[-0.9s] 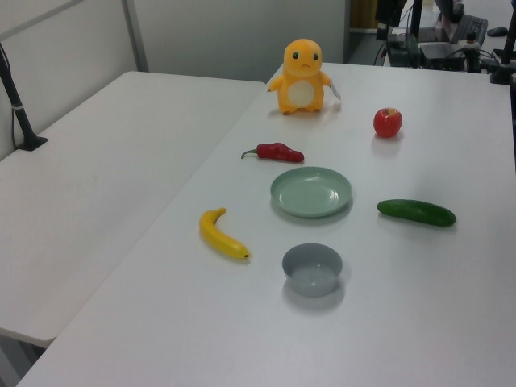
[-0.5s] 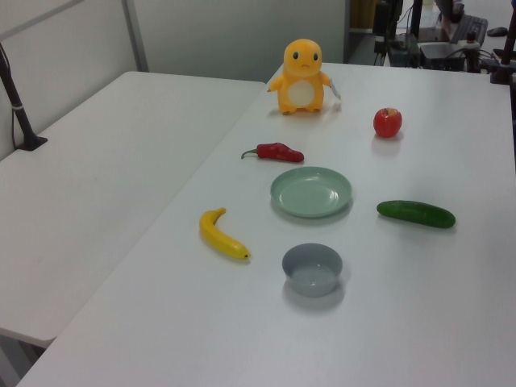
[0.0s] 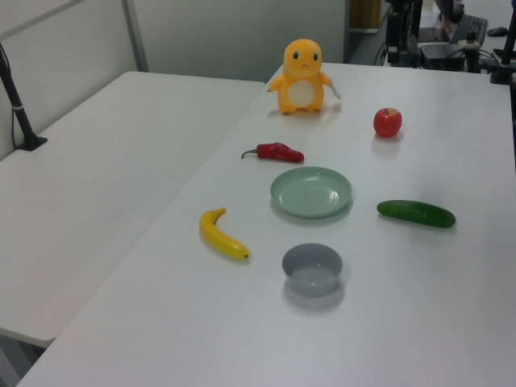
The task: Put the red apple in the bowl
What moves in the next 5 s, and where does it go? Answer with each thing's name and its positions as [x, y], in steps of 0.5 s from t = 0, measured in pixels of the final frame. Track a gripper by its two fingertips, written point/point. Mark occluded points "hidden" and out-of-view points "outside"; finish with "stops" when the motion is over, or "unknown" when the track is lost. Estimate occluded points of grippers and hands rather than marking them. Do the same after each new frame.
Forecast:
red apple: [388, 123] [388, 123] [388, 123] [388, 123] [388, 123] [388, 123] [387, 122] [386, 122] [361, 122] [329, 142] [321, 193]
gripper: [401, 49]/[393, 63] [404, 49]/[391, 62] [411, 74]/[398, 90] [403, 96]/[392, 114] [401, 98]/[391, 116] [399, 102]/[389, 120] [397, 112]/[388, 130] [395, 112]/[388, 128] [369, 113]/[363, 130] [337, 133]/[329, 151] [330, 185]/[327, 209]

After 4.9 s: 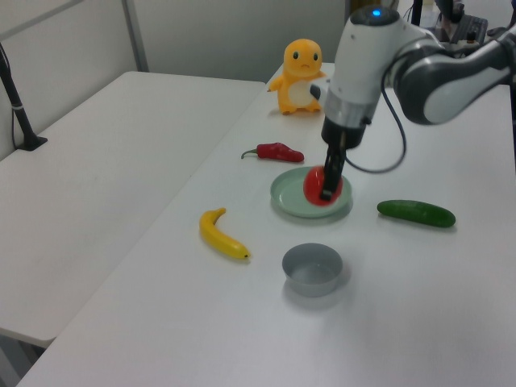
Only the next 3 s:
red apple: [322, 185] [311, 232] [303, 249] [305, 258] stops
gripper: [329, 174]/[325, 196] [317, 219]/[316, 246] [308, 234]/[308, 262] [306, 230]/[306, 264] [330, 165]/[322, 197] [377, 83]/[366, 103] [388, 72]/[373, 87]

